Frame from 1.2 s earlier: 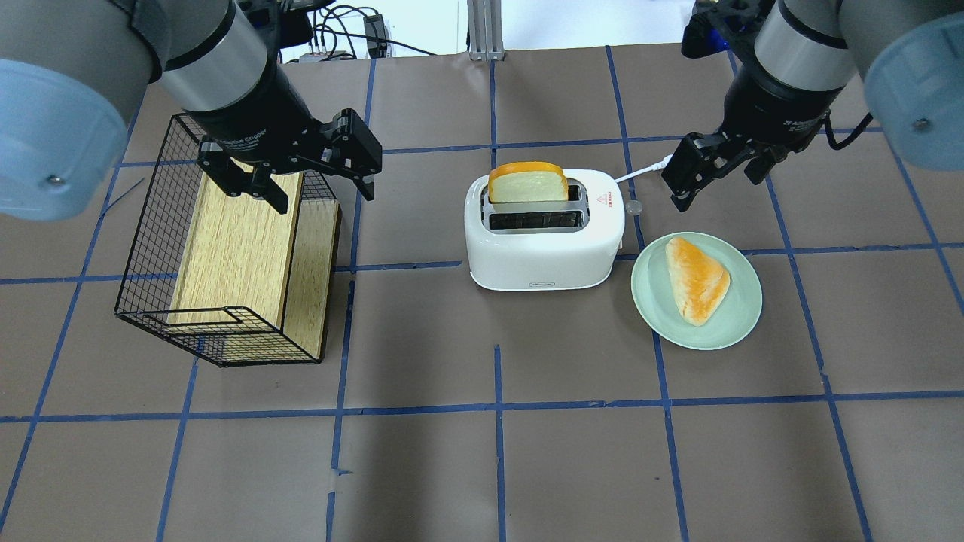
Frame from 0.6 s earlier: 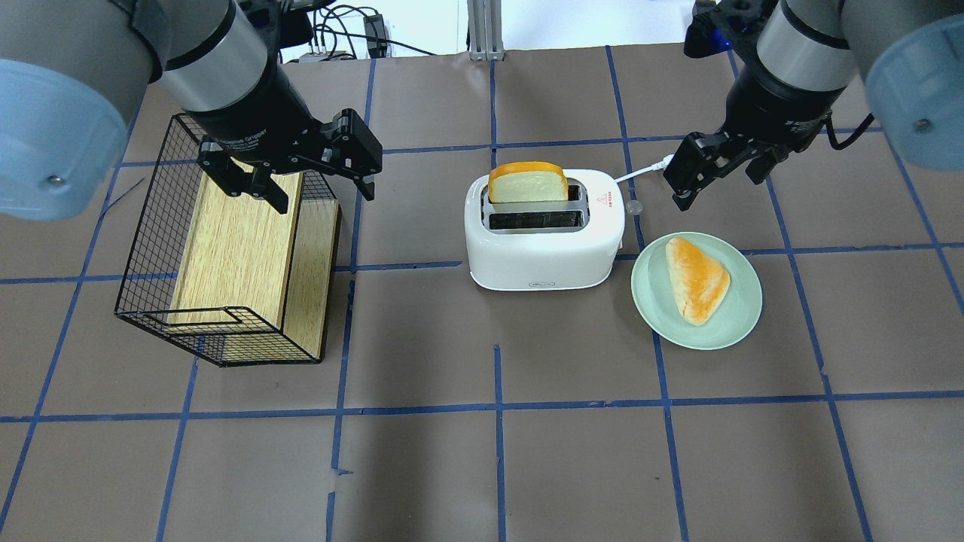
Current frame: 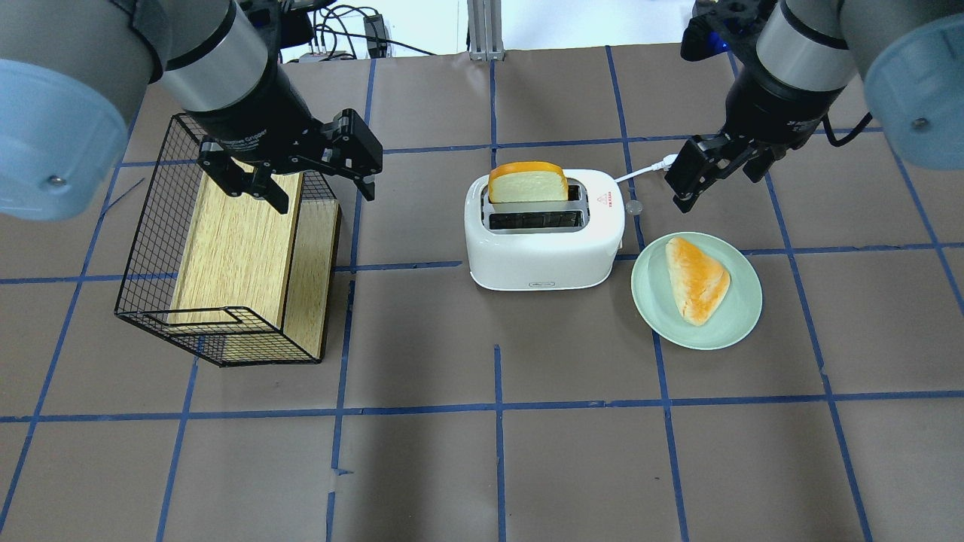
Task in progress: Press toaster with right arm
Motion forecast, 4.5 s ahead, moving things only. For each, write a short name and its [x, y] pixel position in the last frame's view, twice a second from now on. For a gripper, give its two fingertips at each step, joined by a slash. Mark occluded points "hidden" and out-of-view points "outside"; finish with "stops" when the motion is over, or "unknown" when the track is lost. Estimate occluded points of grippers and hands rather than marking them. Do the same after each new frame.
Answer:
right gripper: [682, 208]/[753, 179] [684, 197]/[693, 198] [662, 187]/[670, 188] [640, 201]/[648, 203] [632, 216]/[640, 218] [635, 215]/[643, 217] [645, 204]/[653, 207] [655, 191]/[678, 184] [658, 181]/[717, 162] [658, 179]/[732, 164]

